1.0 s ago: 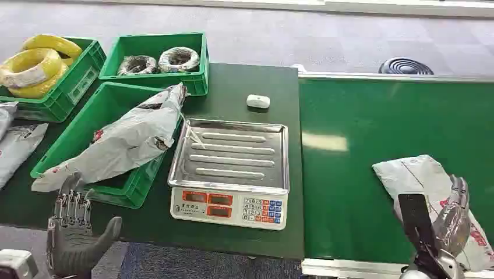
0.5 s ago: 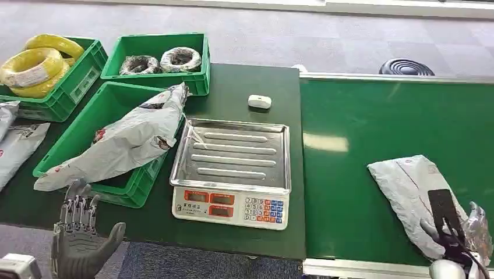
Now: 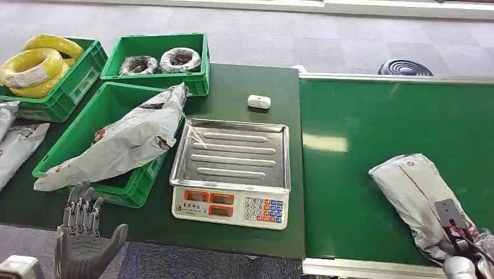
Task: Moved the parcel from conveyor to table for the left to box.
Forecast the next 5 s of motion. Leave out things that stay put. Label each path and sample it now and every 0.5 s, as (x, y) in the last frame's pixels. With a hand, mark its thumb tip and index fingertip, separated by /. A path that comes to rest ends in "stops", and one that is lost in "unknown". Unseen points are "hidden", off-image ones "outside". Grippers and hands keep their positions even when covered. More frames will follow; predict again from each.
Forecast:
white plastic parcel with red print: (424, 205) (418, 201) (351, 182) (284, 162) (261, 157) (261, 171) (264, 176) (270, 177) (275, 178) (276, 184) (245, 136)
left robot hand: (123, 227)/(100, 200) (123, 230)/(100, 203) (131, 228)/(108, 196) (139, 226)/(116, 190) (143, 220)/(119, 180) (165, 211)/(141, 165) (212, 196)/(188, 141) (237, 180)/(227, 141) (247, 176)/(243, 150) (242, 176)/(239, 159) (203, 149)/(191, 133)
right robot hand: (442, 240)/(480, 234) (448, 234)/(472, 224) (387, 202)/(405, 189) (327, 169)/(338, 154) (308, 150)/(315, 128) (299, 148)/(318, 106) (297, 149)/(331, 104) (350, 150)/(419, 112) (394, 158)/(481, 150) (390, 155)/(481, 139) (382, 163)/(471, 141)

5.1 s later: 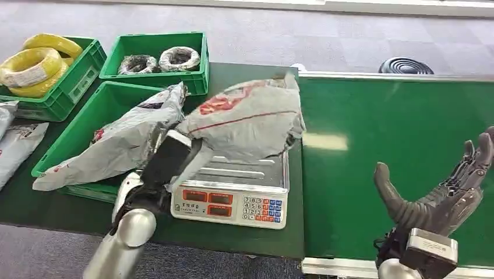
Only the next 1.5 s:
white plastic parcel with red print: (238, 123) (139, 50) (116, 94) (120, 113)
left robot hand: (193, 143)/(179, 126) (99, 83)/(45, 66) (90, 108)/(73, 94) (104, 131)/(69, 95)
right robot hand: (381, 165)/(469, 143) (385, 176)/(473, 157) (370, 163)/(449, 140) (362, 173)/(432, 151)

